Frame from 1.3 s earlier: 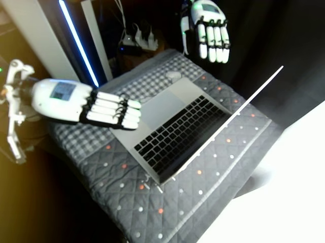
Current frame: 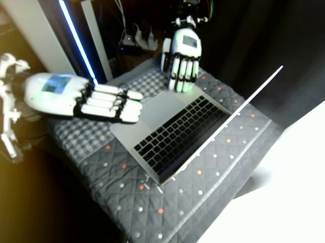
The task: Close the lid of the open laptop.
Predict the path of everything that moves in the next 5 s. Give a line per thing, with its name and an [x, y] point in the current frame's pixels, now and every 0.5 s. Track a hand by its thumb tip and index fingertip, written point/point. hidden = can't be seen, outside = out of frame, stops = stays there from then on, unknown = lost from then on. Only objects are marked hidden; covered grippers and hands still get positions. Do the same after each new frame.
silver laptop: [179, 129] [179, 129] [179, 129] [179, 129] [180, 128] [178, 121] [173, 116] [170, 118] [170, 123] stops
left robot hand: [123, 115]/[142, 96] [158, 113]/[181, 76] [193, 111]/[219, 57] [192, 135]/[236, 102] [187, 137]/[233, 123] [168, 112]/[201, 103] [148, 97]/[172, 89] [135, 102]/[155, 95] [125, 111]/[141, 103] [126, 110]/[143, 99] [129, 108]/[150, 92]
right robot hand: [164, 71]/[172, 90] [164, 71]/[172, 90] [164, 71]/[172, 90] [162, 71]/[172, 90] [161, 71]/[172, 90] [161, 69]/[172, 88] [168, 58]/[174, 73] [181, 46]/[186, 54] [196, 37]/[204, 39] [201, 34]/[219, 34] [203, 33]/[233, 32]

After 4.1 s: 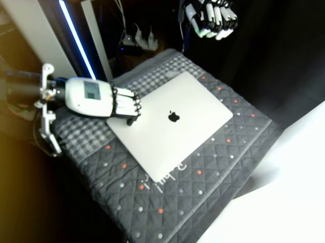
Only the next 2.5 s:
left robot hand: [123, 112]/[138, 105] [126, 110]/[145, 98] [130, 107]/[152, 90] [131, 105]/[155, 84] [120, 101]/[143, 76] [113, 95]/[140, 64]
right robot hand: [200, 35]/[207, 36] [202, 34]/[221, 34] [204, 33]/[235, 31] [205, 28]/[253, 22] [207, 13]/[269, 4] [206, 15]/[269, 0]

